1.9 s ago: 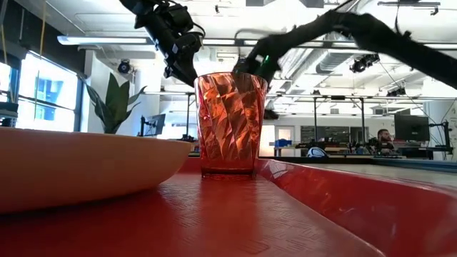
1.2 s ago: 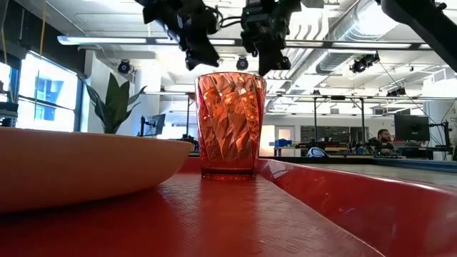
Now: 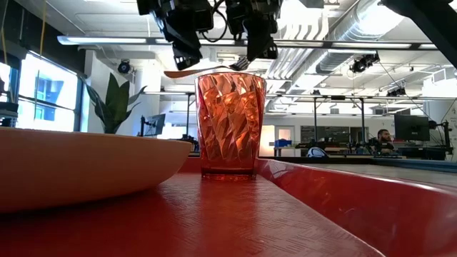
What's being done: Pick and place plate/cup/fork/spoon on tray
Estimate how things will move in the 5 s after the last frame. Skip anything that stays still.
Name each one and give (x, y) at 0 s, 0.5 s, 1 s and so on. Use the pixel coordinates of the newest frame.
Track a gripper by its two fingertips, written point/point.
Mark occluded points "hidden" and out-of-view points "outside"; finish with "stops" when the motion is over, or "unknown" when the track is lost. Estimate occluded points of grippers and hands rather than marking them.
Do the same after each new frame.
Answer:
fork with orange handle: (207, 69) (205, 66) (201, 67) (198, 69) (173, 57) (112, 54) (65, 65) (50, 70) (52, 67) (54, 66) (59, 63)
robot's left gripper: (199, 58)/(198, 49) (195, 59)/(194, 52) (215, 68)/(215, 63) (215, 73)/(215, 73) (197, 62)/(197, 62) (151, 57)/(151, 57) (81, 81)/(81, 81) (61, 88)/(61, 88) (71, 82)/(71, 82) (78, 81)/(78, 81) (94, 76)/(94, 76)
robot's right gripper: (250, 59)/(250, 59) (247, 59)/(247, 59) (240, 60)/(240, 60) (237, 55)/(237, 55) (222, 47)/(223, 50) (222, 32)/(225, 37) (220, 33)/(223, 39) outside/(192, 7) outside outside outside

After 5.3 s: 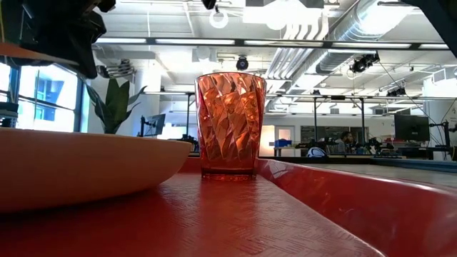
fork with orange handle: (61, 62) (61, 82) (57, 101) (42, 114) (20, 124) hidden hidden hidden hidden hidden hidden
translucent orange faceted cup: (230, 125) (230, 125) (230, 125) (230, 125) (230, 125) (234, 125) (240, 125) stops
robot's left gripper: (95, 77)/(95, 77) (111, 97)/(111, 97) (79, 116)/(79, 116) (22, 121)/(22, 121) outside outside outside outside (48, 123)/(54, 116) (96, 114)/(100, 107) (120, 99)/(121, 92)
robot's right gripper: outside (186, 32)/(186, 37) (225, 10)/(225, 10) (280, 22)/(280, 22) (281, 43)/(281, 43) (278, 50)/(278, 50) (276, 47)/(276, 48) (276, 47)/(276, 47) (270, 35)/(270, 35) (265, 24)/(265, 24) outside

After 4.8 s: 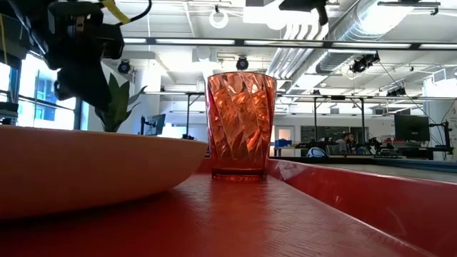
robot's left gripper: (108, 110)/(110, 103) (100, 128)/(100, 124) (36, 146)/(36, 145) (17, 150)/(18, 149) (17, 154)/(19, 152) (0, 163)/(2, 162) outside outside outside outside outside
robot's right gripper: (278, 9)/(278, 9) outside (288, 5)/(289, 5) stops

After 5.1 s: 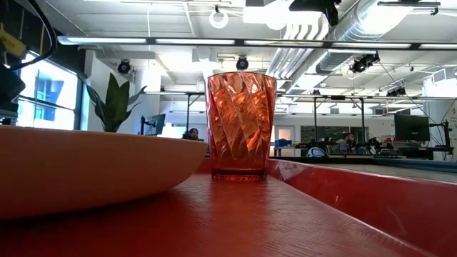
red plastic tray: (239, 209) (239, 209) (239, 209) (239, 209) (239, 209) (239, 209) (239, 209) (238, 209) (225, 207) (213, 193) (222, 179)
orange plate: (94, 170) (94, 170) (94, 170) (94, 170) (94, 170) (94, 170) (95, 170) (96, 169) (96, 165) (116, 161) (197, 159)
translucent orange faceted cup: (240, 125) (240, 125) (240, 125) (240, 125) (240, 125) (240, 125) (241, 125) (242, 126) (240, 128) (251, 133) (283, 138)
robot's left gripper: outside outside (50, 115)/(57, 108) (78, 113)/(85, 105) (122, 112)/(124, 106) (115, 141)/(117, 135) (113, 158)/(113, 154) (122, 157)/(122, 153) (135, 154)/(137, 150) (135, 154)/(136, 151) (130, 156)/(131, 153)
robot's right gripper: (289, 9)/(289, 9) (295, 49)/(295, 49) (286, 77)/(290, 82) (299, 111)/(304, 119) (303, 119)/(306, 125) (285, 137)/(289, 145) (273, 153)/(278, 164) (270, 158)/(274, 166) (270, 160)/(271, 162) (275, 162)/(276, 163) (308, 161)/(309, 161)

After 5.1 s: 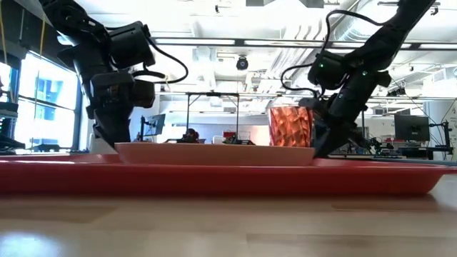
red plastic tray: (224, 176) (232, 174) (239, 173) (245, 172) stops
orange plate: (214, 158) (226, 158) (238, 158) (248, 158) stops
robot's left gripper: (128, 157)/(129, 154) (130, 158)/(131, 156) (143, 151)/(145, 149) (212, 45)/(212, 45) (211, 0)/(211, 0) (183, 43)/(183, 43) (161, 47)/(161, 47) (155, 56)/(155, 56) (139, 43)/(139, 43) (126, 58)/(126, 58) (119, 64)/(119, 64)
robot's right gripper: (314, 161)/(315, 162) (336, 157)/(337, 158) (318, 142)/(320, 142) (281, 34)/(281, 34) outside outside outside (374, 11)/(374, 11) (375, 14)/(375, 14) (382, 9)/(382, 9) (377, 18)/(377, 18)

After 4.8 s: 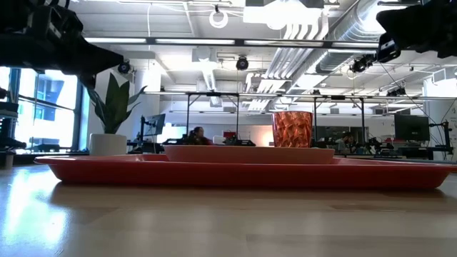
robot's right gripper: (380, 14)/(380, 14) (377, 27)/(377, 27) (376, 28)/(376, 28) (375, 40)/(375, 40) stops

